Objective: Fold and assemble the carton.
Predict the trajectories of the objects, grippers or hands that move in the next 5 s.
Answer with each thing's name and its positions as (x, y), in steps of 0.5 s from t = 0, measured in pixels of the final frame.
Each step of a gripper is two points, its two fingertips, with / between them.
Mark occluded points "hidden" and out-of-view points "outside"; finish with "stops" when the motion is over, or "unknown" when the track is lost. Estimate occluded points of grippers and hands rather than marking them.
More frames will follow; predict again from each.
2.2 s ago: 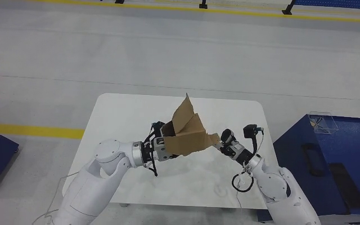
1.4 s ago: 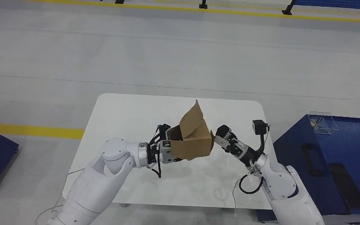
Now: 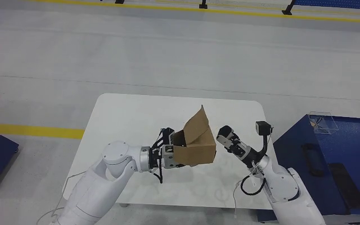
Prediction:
brown cardboard carton: (195, 143) (195, 143) (195, 142) (193, 140) (191, 137) (183, 149) hidden hidden hidden (186, 161) (186, 161)
robot's left gripper: (202, 154)/(202, 154) (203, 155)/(203, 155) (203, 152)/(203, 152) (207, 151)/(208, 150) (211, 148)/(211, 148) (191, 167)/(191, 167) (195, 172)/(187, 163) (213, 169)/(196, 132) (209, 167)/(201, 130) (197, 169)/(199, 134) (172, 187)/(187, 158)
robot's right gripper: (218, 138)/(220, 130) (211, 146)/(214, 136) (216, 141)/(216, 134) (232, 117)/(244, 117) (231, 116)/(244, 117) (226, 116)/(240, 118) (220, 118)/(234, 119) (221, 116)/(236, 117) (220, 117)/(235, 118) (208, 126)/(231, 120) (201, 149)/(224, 131)

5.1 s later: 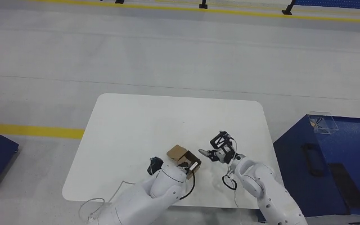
robot's left gripper: (174, 188)/(189, 159) (177, 183)/(190, 152) (170, 195)/(184, 163) (171, 193)/(186, 162) (170, 191)/(186, 161) (172, 183)/(185, 153) (179, 163)/(181, 135) (170, 153)/(169, 128) (160, 163)/(158, 141) (168, 159)/(169, 145) (175, 147)/(175, 147)
robot's right gripper: (199, 151)/(221, 133) (193, 156)/(215, 136) (191, 158)/(211, 137) (190, 157)/(211, 137) (190, 156)/(211, 136) (192, 148)/(215, 130) (198, 140)/(222, 129) (197, 141)/(221, 131) stops

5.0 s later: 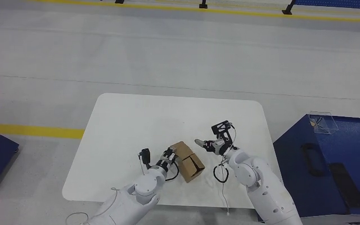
brown cardboard carton: (188, 163) (183, 154) (181, 152) (179, 152) (178, 152) (178, 152) (178, 151) (186, 155) (189, 156) stops
robot's left gripper: (175, 147)/(175, 147) (171, 143)/(171, 143) (165, 141)/(165, 141) (154, 144)/(154, 144) (163, 149)/(163, 149) (160, 149)/(153, 142) (161, 145)/(148, 142) (172, 149)/(161, 146) (173, 149)/(161, 147) (183, 151)/(173, 147) (181, 148)/(171, 143)
robot's right gripper: (195, 141)/(218, 131) (203, 133)/(227, 126) (204, 133)/(229, 126) (210, 131)/(235, 126) (206, 131)/(232, 126) (206, 131)/(231, 127) stops

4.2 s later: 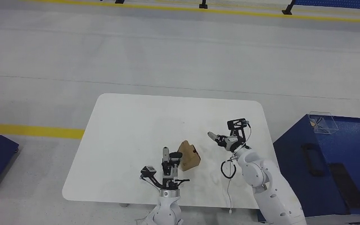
robot's left gripper: (176, 151)/(165, 148) (181, 150)/(174, 144) (178, 147)/(168, 143) (174, 141)/(170, 137) (165, 154)/(182, 136) (163, 158)/(184, 142) (174, 159)/(186, 150) (175, 159)/(188, 150) stops
robot's right gripper: (208, 134)/(233, 129) (208, 134)/(233, 129) (208, 134)/(233, 129) (208, 134)/(234, 128) (207, 138)/(234, 130) (205, 141)/(231, 131) (200, 144)/(226, 134) (199, 146)/(224, 135) (197, 147)/(223, 136) (195, 149)/(221, 138) (196, 150)/(222, 138)

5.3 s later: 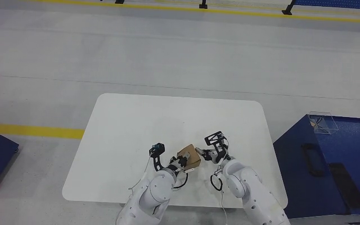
robot's left gripper: (178, 161)/(190, 153) (178, 162)/(190, 153) (173, 161)/(190, 150) (169, 150)/(195, 149) (175, 140)/(201, 166) (178, 144)/(194, 173) (181, 145)/(194, 167) (183, 141)/(194, 152) (182, 151)/(191, 151) (158, 140)/(179, 140) (180, 141)/(199, 151)
robot's right gripper: (195, 150)/(220, 138) (195, 150)/(220, 139) (194, 152)/(219, 140) (195, 148)/(220, 137) (204, 143)/(230, 134) (204, 142)/(231, 134) (204, 142)/(231, 134) (210, 137)/(237, 130) (213, 134)/(240, 130) stops

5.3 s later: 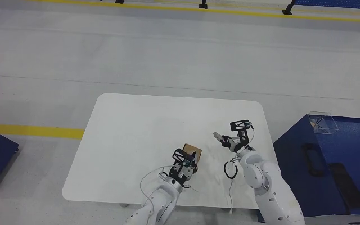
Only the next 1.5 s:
robot's left gripper: (196, 152)/(197, 152) (195, 152)/(196, 152) (195, 152)/(195, 152) (189, 144)/(190, 144)

